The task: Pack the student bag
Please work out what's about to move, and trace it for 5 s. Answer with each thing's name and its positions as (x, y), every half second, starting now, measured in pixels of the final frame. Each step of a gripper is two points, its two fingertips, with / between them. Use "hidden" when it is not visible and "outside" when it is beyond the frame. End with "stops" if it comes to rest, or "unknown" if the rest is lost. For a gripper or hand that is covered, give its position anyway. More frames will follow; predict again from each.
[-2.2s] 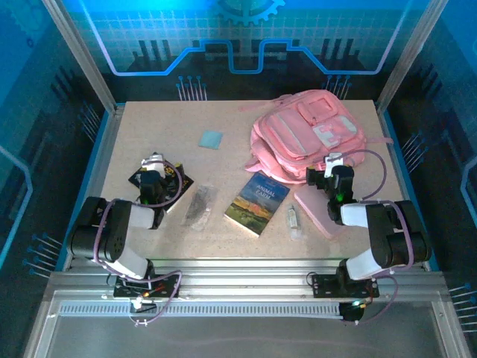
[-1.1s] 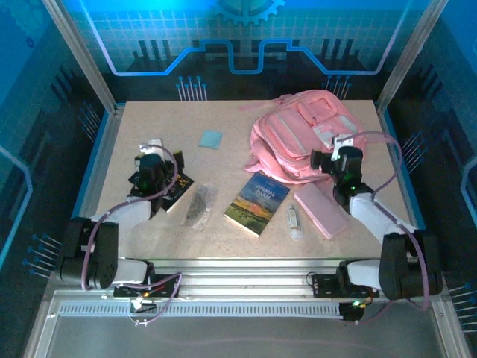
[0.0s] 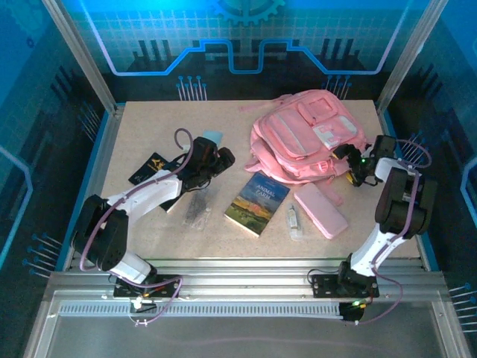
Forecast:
pink backpack: (308, 136) (294, 132) (279, 128) (268, 125) (267, 123) (267, 122) (267, 122) (268, 123) (268, 125) (270, 128) (273, 130)
light blue sticky note pad: (211, 139) (209, 139) (208, 139) (201, 136) stops
robot's left gripper: (208, 173)/(228, 158) (227, 177)/(245, 161) (244, 166)/(261, 154) (270, 171)/(285, 167) (272, 156)/(286, 152) (282, 151)/(291, 147) (284, 150)/(288, 149) (277, 160)/(277, 160) (248, 168)/(248, 168) (255, 166)/(255, 165) (273, 167)/(273, 167)
robot's right gripper: (334, 155)/(345, 174) (324, 156)/(325, 157) (300, 152)/(300, 152) (291, 144)/(291, 144) (290, 142)/(290, 143) (289, 139)/(289, 139) (289, 139)/(289, 140) (290, 146)/(290, 146) (294, 150)/(294, 150) (294, 140)/(302, 156) (292, 148)/(300, 169)

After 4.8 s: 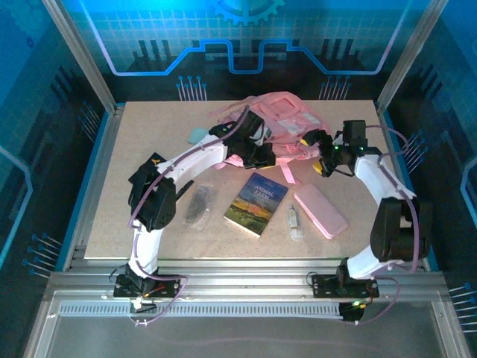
pink backpack: (274, 129) (272, 131) (271, 132) (274, 132) (279, 131) (282, 132) (280, 132) (283, 133) (289, 133) stops
robot's left gripper: (272, 164)/(273, 164) (272, 171)/(272, 171) (256, 174)/(257, 174) (244, 166)/(244, 166) (276, 167)/(276, 167) (293, 169)/(294, 169) (290, 177)/(291, 177) (266, 162)/(267, 162) (245, 173)/(245, 173) (265, 161)/(274, 158) (263, 161)/(272, 158)
robot's right gripper: (303, 142)/(313, 164) (275, 154)/(279, 165) (279, 158)/(279, 158) (284, 150)/(285, 151) (303, 139)/(314, 154) (305, 155)/(315, 176) (294, 162)/(294, 162) (297, 159)/(298, 159) (319, 154)/(319, 155) (302, 157)/(313, 170) (288, 149)/(302, 160)

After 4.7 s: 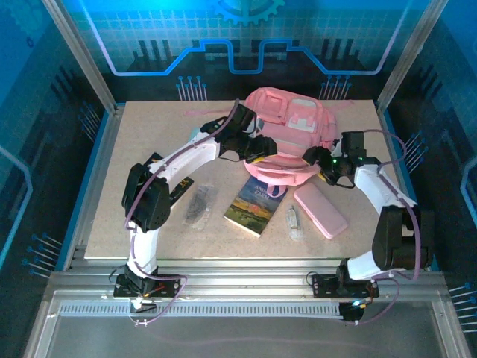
pink backpack: (290, 135) (289, 136) (287, 137) (286, 137) (283, 137) stops
robot's left gripper: (264, 158)/(275, 154) (264, 166)/(268, 164) (262, 180)/(262, 180) (260, 181)/(262, 181) (255, 181)/(260, 179) (257, 174)/(268, 170) (263, 161)/(273, 157) (261, 173)/(271, 169) (259, 161)/(273, 156) (260, 159)/(273, 154) (272, 162)/(277, 159)
robot's right gripper: (304, 159)/(317, 173) (282, 150)/(295, 160) (267, 156)/(278, 168) (268, 150)/(280, 163) (301, 149)/(312, 158) (300, 149)/(300, 149) (301, 132)/(301, 132) stops

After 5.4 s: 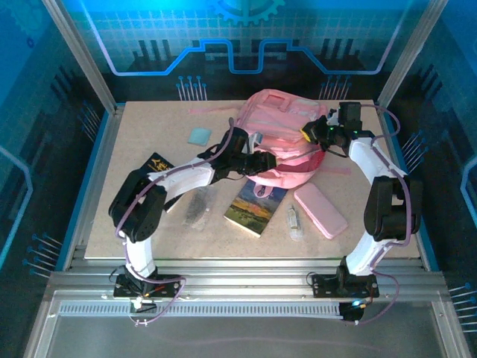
robot's left gripper: (270, 167)/(277, 165) (265, 169)/(274, 167) (269, 180)/(279, 177) (270, 173)/(274, 172) (262, 167)/(270, 165) (265, 169)/(275, 168) (265, 172)/(273, 173) (268, 170)/(268, 170) (252, 164)/(252, 164) (248, 169)/(248, 169) (291, 172)/(291, 172)
robot's right gripper: (301, 131)/(301, 131) (301, 132)/(301, 132) (301, 133)/(301, 133) (301, 132)/(301, 132) (301, 133)/(301, 133) (301, 133)/(301, 133) (301, 134)/(301, 134) (305, 134)/(305, 134) (309, 134)/(309, 135) (307, 125)/(307, 126) (313, 124)/(327, 142)

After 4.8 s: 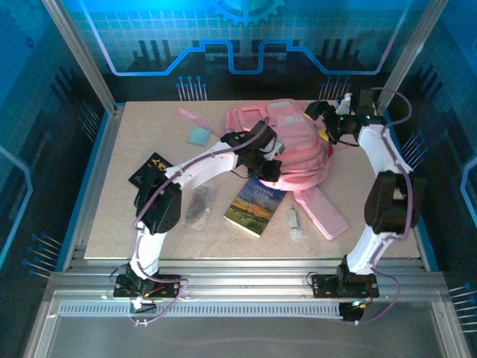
pink backpack: (282, 143) (281, 138) (278, 137) (278, 137) (276, 135) (274, 135) (273, 136) stops
robot's left gripper: (275, 179)/(275, 179) (290, 170)/(290, 170) (278, 178)/(278, 178) (241, 164)/(241, 164) (227, 138)/(227, 138) (204, 148)/(220, 145) (221, 188)/(237, 183) (228, 203)/(240, 200) (230, 205)/(239, 203) (226, 210)/(241, 205) (219, 209)/(234, 200)
robot's right gripper: (305, 114)/(318, 131) (307, 153)/(318, 174) (298, 169)/(298, 170) (300, 167)/(300, 167) (297, 166)/(297, 166) (277, 155)/(288, 165) (267, 209)/(282, 215) (259, 212)/(272, 217) (260, 206)/(267, 209) (263, 211)/(263, 211) (260, 206)/(260, 206)

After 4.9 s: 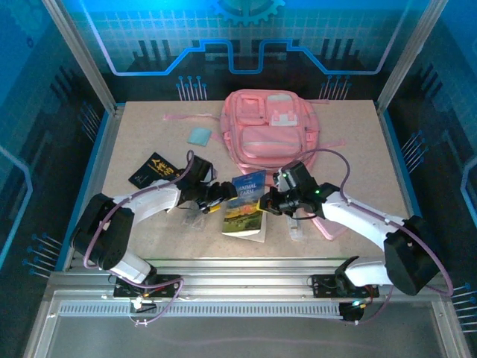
Animal Farm paperback book: (245, 205) (254, 207) (262, 210) (265, 204) (263, 202) (259, 189) (250, 154) (249, 144) (263, 142) (306, 145) (336, 147)
robot's left gripper: (220, 206)/(235, 197) (230, 204)/(242, 195) (232, 209)/(246, 201) (239, 207)/(252, 198) (250, 203)/(257, 191) (251, 188)/(252, 187) (239, 139)/(240, 138) (240, 141)/(241, 139) (240, 142)/(243, 136) (263, 125)/(279, 119) (261, 145)/(277, 152)
robot's right gripper: (259, 207)/(259, 207) (264, 207)/(264, 207) (278, 210)/(278, 210) (284, 202)/(284, 202) (280, 199)/(280, 199) (275, 191)/(284, 200) (265, 177)/(278, 195) (246, 156)/(253, 176) (258, 153)/(258, 154) (321, 152)/(322, 154) (332, 159)/(332, 161)

